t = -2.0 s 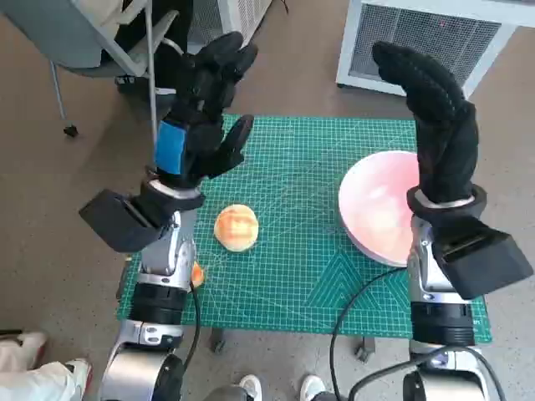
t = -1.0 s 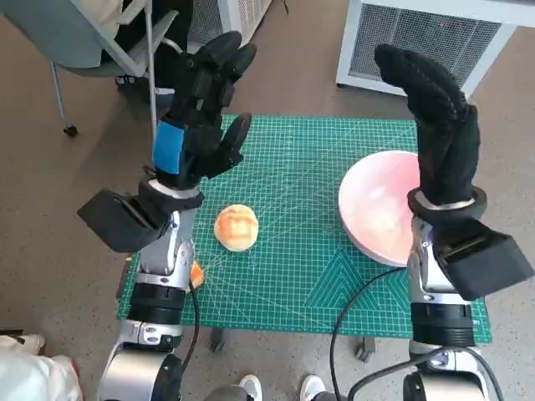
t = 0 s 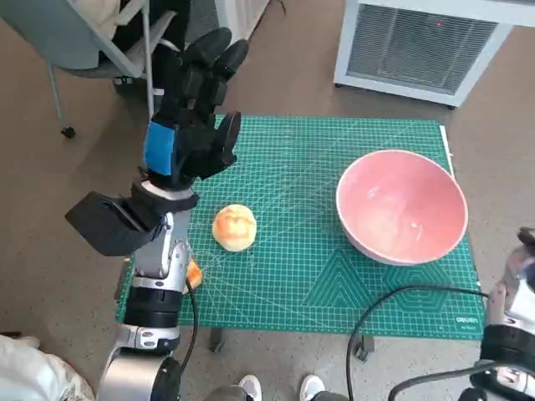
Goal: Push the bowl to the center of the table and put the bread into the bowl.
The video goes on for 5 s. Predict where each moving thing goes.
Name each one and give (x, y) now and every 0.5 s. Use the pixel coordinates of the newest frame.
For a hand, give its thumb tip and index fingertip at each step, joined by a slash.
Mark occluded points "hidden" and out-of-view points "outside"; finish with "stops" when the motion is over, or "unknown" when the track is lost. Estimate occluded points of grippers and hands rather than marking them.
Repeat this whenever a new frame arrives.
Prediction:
pink bowl: (402, 208) (402, 208) (402, 208) (400, 207) (391, 199) (368, 197) (339, 195) (323, 196) stops
hand on the left: (237, 114)/(245, 43) (235, 113)/(243, 42) (232, 112)/(243, 41) (228, 114)/(237, 44) (221, 118)/(230, 47) (209, 121)/(216, 50) (196, 123)/(200, 52) (191, 123)/(193, 54) (189, 128)/(189, 60) (181, 140)/(181, 69) (172, 174)/(192, 106)
hand on the right: outside outside (533, 197)/(528, 193) (530, 181)/(509, 171) (502, 161)/(469, 154) (472, 152)/(439, 147) (440, 142)/(407, 140) (420, 136)/(388, 135) (426, 115)/(390, 113) (456, 61)/(399, 42) (453, 100)/(355, 41)

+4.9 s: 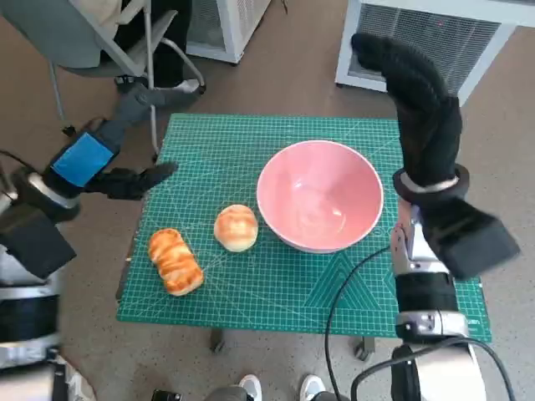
long striped bread roll: (176, 261) (176, 261) (176, 261) (176, 261) (176, 261) (177, 262) (175, 261) (174, 239) (187, 177) (258, 142) (313, 146)
hand on the left: (175, 166)/(192, 97) (160, 203)/(192, 142) (146, 240)/(192, 188) (139, 266)/(194, 222) (149, 275)/(202, 239) (163, 279)/(211, 249) (163, 277)/(204, 254) (161, 254)/(199, 231) (174, 197)/(214, 166) (243, 165)/(288, 132) (297, 169)/(344, 140)
hand on the right: (452, 98)/(355, 39) (455, 110)/(352, 47) (457, 123)/(348, 55) (461, 130)/(348, 59) (467, 130)/(355, 58) (470, 132)/(359, 60) (471, 132)/(360, 61) (471, 132)/(361, 61) (473, 131)/(363, 62) (481, 133)/(371, 61) (496, 137)/(384, 59)

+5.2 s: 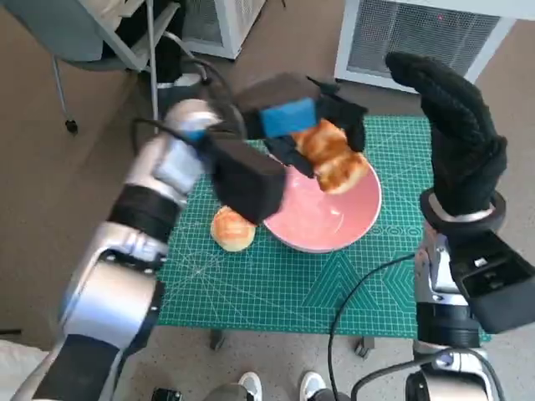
long striped bread roll: (329, 153) (331, 175) (328, 194) (315, 203) (304, 204) (323, 200) stops
hand on the left: (312, 175)/(359, 149) (310, 186)/(358, 172) (305, 188)/(362, 164) (283, 182)/(343, 133) (248, 176)/(305, 107) (224, 187)/(274, 122) (218, 204)/(261, 145) (215, 217)/(255, 160) (213, 222)/(246, 165) (214, 225)/(242, 169) (217, 234)/(243, 180)
hand on the right: (502, 140)/(390, 58) (507, 146)/(396, 63) (509, 149)/(399, 65) (509, 149)/(399, 65) (509, 148)/(399, 65) (506, 147)/(396, 66) (504, 144)/(391, 65) (503, 143)/(388, 66) stops

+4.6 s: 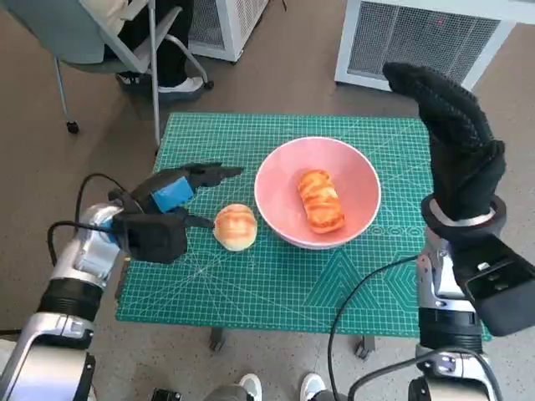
round bread bun: (236, 227) (236, 227) (238, 226) (242, 223) (241, 222) (247, 190) (259, 137) (285, 119) (310, 167) (299, 203) (291, 200)
hand on the left: (214, 226)/(242, 170) (217, 235)/(243, 183) (223, 242)/(247, 192) (233, 242)/(255, 196) (233, 240)/(254, 201) (237, 209)/(259, 168) (247, 162)/(269, 109) (270, 145)/(297, 91) (290, 179)/(329, 136) (287, 195)/(332, 142) (295, 157)/(330, 78)
hand on the right: (501, 144)/(386, 68) (501, 144)/(387, 68) (501, 143)/(387, 68) (500, 142)/(387, 68) (500, 143)/(388, 68) (500, 142)/(388, 68) (500, 142)/(389, 67) (501, 141)/(390, 66) (505, 142)/(393, 63) (510, 143)/(398, 60) (516, 139)/(403, 54)

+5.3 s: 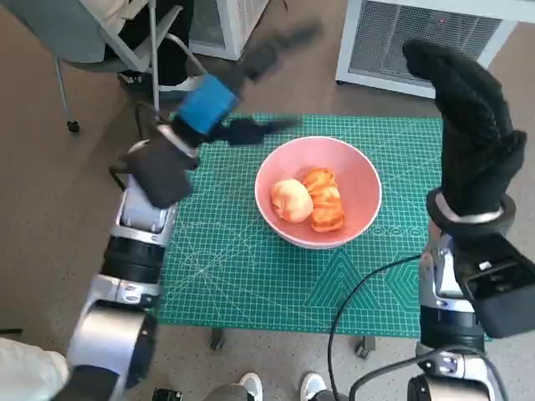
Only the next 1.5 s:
hand on the left: (298, 122)/(319, 28) (254, 60)/(246, 2) (241, 64)/(242, 2) (251, 74)/(255, 2)
hand on the right: (522, 134)/(406, 47) (530, 102)/(409, 10) (530, 95)/(404, 6) (526, 97)/(400, 7)

